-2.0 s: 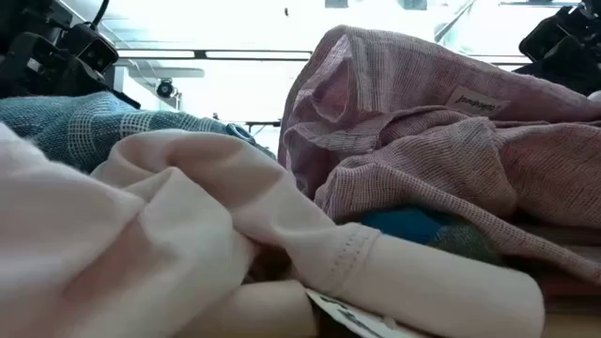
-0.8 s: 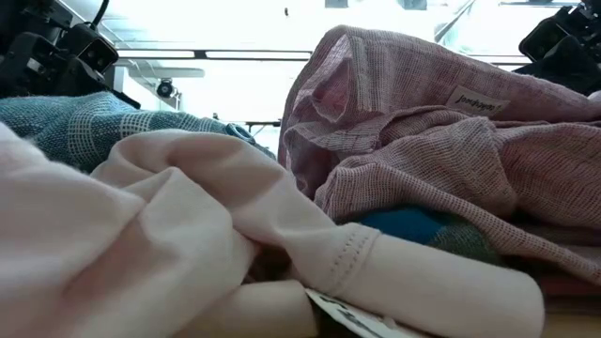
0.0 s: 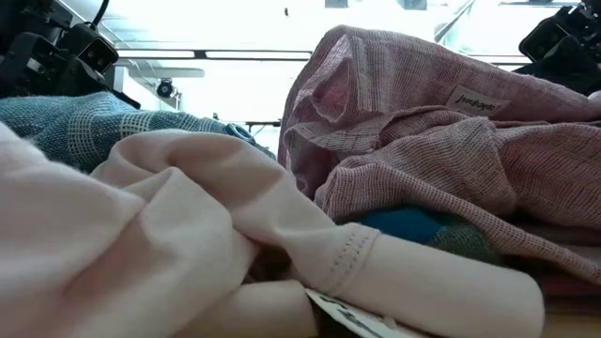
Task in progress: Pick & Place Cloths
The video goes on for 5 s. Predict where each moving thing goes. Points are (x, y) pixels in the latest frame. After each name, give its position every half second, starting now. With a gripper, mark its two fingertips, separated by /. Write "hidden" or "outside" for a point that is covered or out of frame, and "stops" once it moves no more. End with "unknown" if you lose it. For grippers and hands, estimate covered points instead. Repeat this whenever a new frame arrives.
robot's left gripper: (155, 131)/(134, 118) (157, 124)/(135, 109) (161, 104)/(139, 86) (168, 80)/(145, 59) (176, 82)/(152, 53) (151, 92)/(108, 53) (170, 102)/(119, 93) (203, 108)/(169, 92) (187, 159)/(152, 145) (177, 191)/(140, 169) (168, 195)/(147, 180)

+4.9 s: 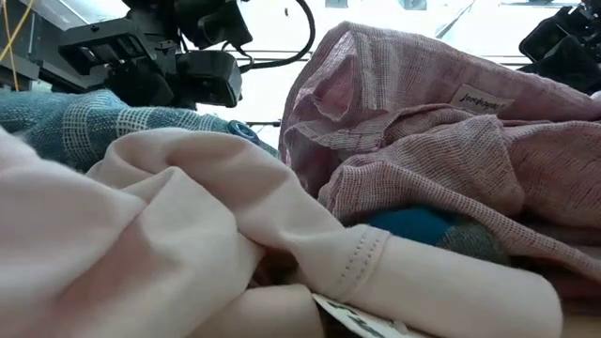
blue plaid shirt: (117, 144) (119, 136) (141, 89) (178, 56) (205, 31) (188, 50) (174, 80) (159, 110) (141, 136) hidden hidden
robot's left gripper: (170, 197)/(143, 177) (173, 147)/(170, 144) (171, 29)/(169, 26) outside outside (169, 22)/(170, 22) (172, 54)/(173, 53) (163, 97)/(164, 96) (157, 136)/(159, 135) (140, 153)/(141, 153) (132, 167)/(139, 169)

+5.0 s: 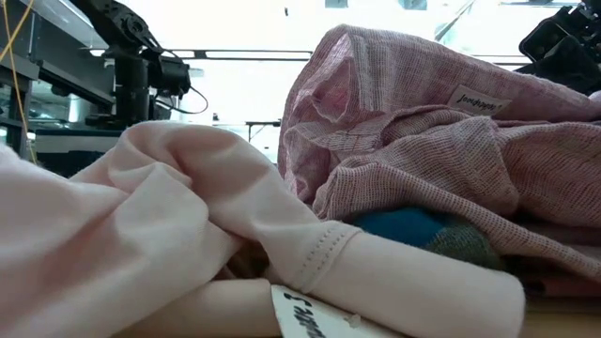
robot's left gripper: (132, 167)/(139, 169) (139, 145)/(155, 148) (188, 124)/(198, 119) (209, 99)/(214, 92) (182, 80)/(183, 66) (178, 71)/(176, 56) (170, 85)/(168, 71) (173, 82)/(172, 68) stops
robot's right gripper: (505, 83)/(505, 83) (505, 83)/(505, 83) (505, 83)/(505, 83) (525, 93)/(525, 93) (579, 72)/(579, 72) (492, 76)/(492, 76) (516, 62)/(516, 62) (554, 4)/(553, 4) outside (584, 40)/(538, 66) outside/(552, 96)

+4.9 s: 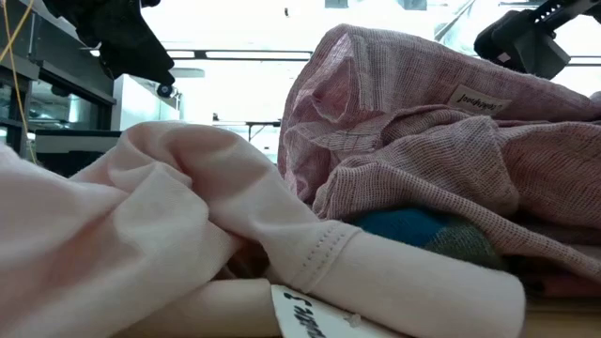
pink woven shirt: (441, 146) (439, 143) (455, 137) (452, 124) (421, 99) (390, 75) hidden hidden hidden hidden hidden
robot's left gripper: (175, 80)/(174, 64) (176, 78)/(175, 63) (176, 79)/(175, 63) (177, 78)/(176, 62) (177, 78)/(176, 62) (183, 69)/(182, 52) (200, 54)/(202, 42) (242, 14)/outside outside outside outside
robot's right gripper: outside/(550, 79) outside/(528, 173) outside/(544, 247) outside (589, 92)/(578, 96) outside outside outside outside outside outside

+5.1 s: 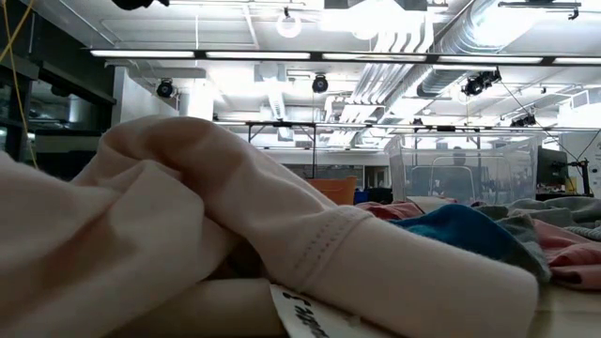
pink woven shirt: hidden (366, 3) (361, 4) (359, 5) (353, 7) (321, 19) (250, 52) (195, 71) (176, 104) (164, 124) (174, 131)
robot's left gripper: outside outside outside outside outside outside (230, 27)/(232, 28) (190, 57)/(192, 59) (163, 118)/(164, 119) (147, 155)/(148, 156) (148, 151)/(159, 158)

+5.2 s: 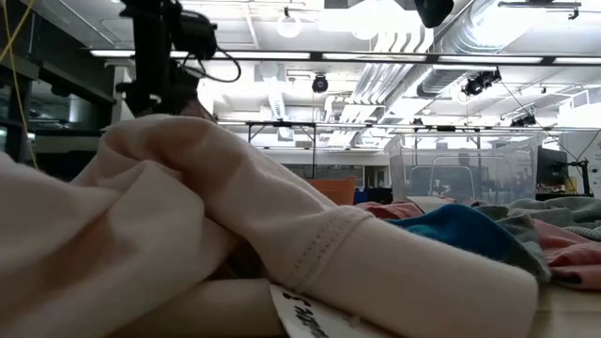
pink woven shirt: (174, 131) (171, 124) (171, 124) (167, 127) (161, 133) hidden hidden (160, 136) hidden hidden (160, 136)
robot's left gripper: (150, 134)/(168, 139) (165, 112)/(181, 114) (172, 114)/(173, 114) (183, 90)/(190, 89) (176, 120)/(176, 120) (167, 165)/(167, 165) (174, 154)/(174, 154) (194, 114)/(195, 114) (194, 154)/(195, 154) (191, 147)/(192, 147) (196, 106)/(197, 106)

